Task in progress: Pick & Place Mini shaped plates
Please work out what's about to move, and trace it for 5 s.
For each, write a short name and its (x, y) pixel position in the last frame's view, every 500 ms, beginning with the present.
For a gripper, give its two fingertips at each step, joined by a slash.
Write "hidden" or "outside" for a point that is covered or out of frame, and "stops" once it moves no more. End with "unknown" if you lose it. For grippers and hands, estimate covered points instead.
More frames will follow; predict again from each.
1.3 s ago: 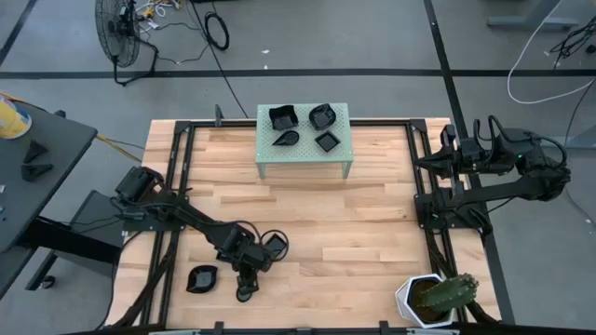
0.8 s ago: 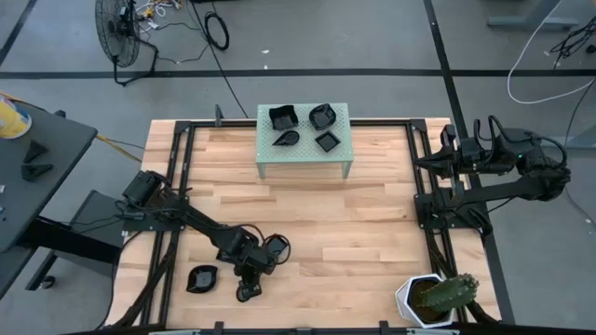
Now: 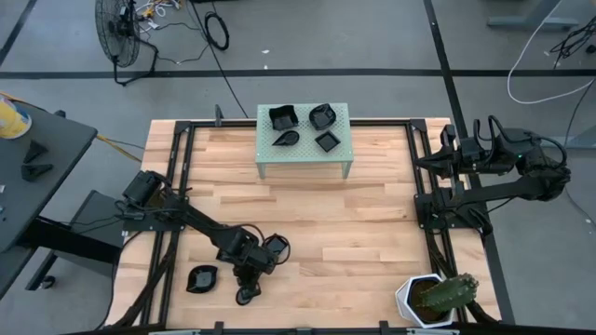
black teardrop-shaped mini plate: (243, 296) (255, 269) (267, 243) (278, 216) (291, 169) (291, 139) (287, 132) (287, 133) stops
robot's left gripper: (249, 288)/(249, 289) (250, 287)/(250, 287) (261, 262)/(261, 262) (275, 208)/(275, 208) (288, 168)/(289, 167) (286, 140)/(286, 140) (276, 134)/(276, 134) (283, 136)/(283, 136) (283, 138)/(284, 137) (284, 139)/(284, 135) (288, 130)/(289, 125)

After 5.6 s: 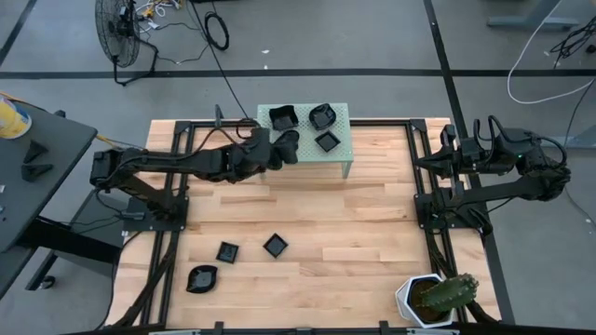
robot's left gripper: (295, 145)/(299, 144) (286, 179)/(291, 182) (271, 211)/(278, 216) (261, 228)/(270, 234) (269, 234)/(277, 241) (267, 236)/(276, 242) (267, 239)/(276, 246) (270, 240)/(279, 246) (270, 242)/(275, 246) (270, 244)/(274, 248) (271, 247)/(272, 247)

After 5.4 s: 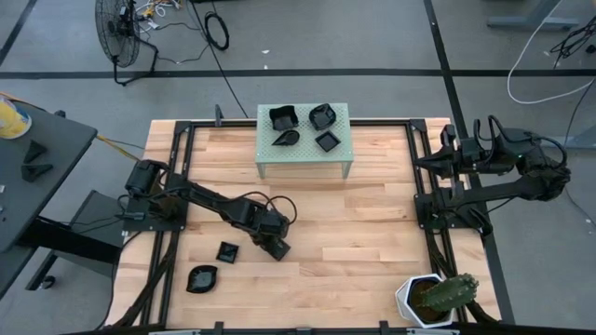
black square mini plate: (277, 248) (281, 246) (295, 228) (318, 185) (324, 149) (327, 138) stops
robot's left gripper: (272, 247)/(273, 248) (274, 246)/(274, 247) (289, 226)/(289, 227) (311, 185)/(311, 185) (316, 142)/(317, 143) (320, 137)/(320, 138) stops

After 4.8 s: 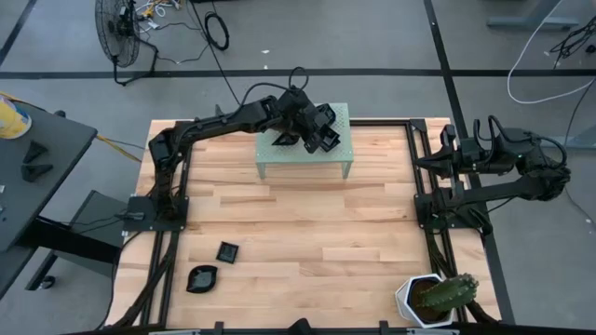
robot's left gripper: (321, 134)/(322, 134) (320, 132)/(323, 136) (309, 139)/(313, 145) (293, 167)/(297, 174) (274, 201)/(278, 207) (239, 228)/(249, 236) (217, 246)/(228, 254) (216, 248)/(228, 255) (218, 248)/(230, 254) (222, 251)/(230, 255) (224, 252)/(228, 254)

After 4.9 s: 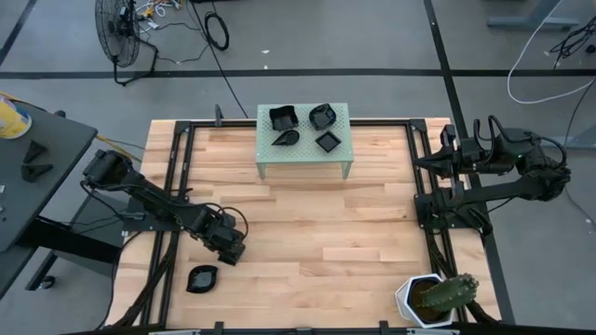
black square mini plate: (229, 255) (229, 257) (241, 239) (254, 222) (269, 201) (295, 170) (312, 154) (329, 138) stops
robot's left gripper: (224, 252)/(228, 254) (225, 254)/(226, 254) (224, 256)/(224, 256) (234, 240)/(234, 240) (262, 195)/(262, 195) (288, 165)/(288, 165) (313, 139)/(313, 139) (323, 129)/(323, 130) stops

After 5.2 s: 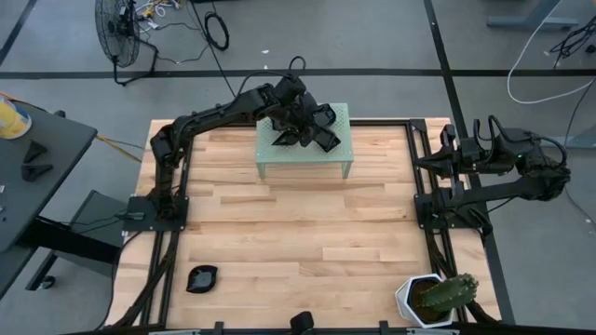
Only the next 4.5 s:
robot's left gripper: (319, 128)/(321, 132) (318, 126)/(321, 131) (314, 128)/(315, 129) (315, 133)/(315, 134) (317, 134)/(317, 134) (319, 135)/(319, 135) (324, 145)/(324, 147) stops

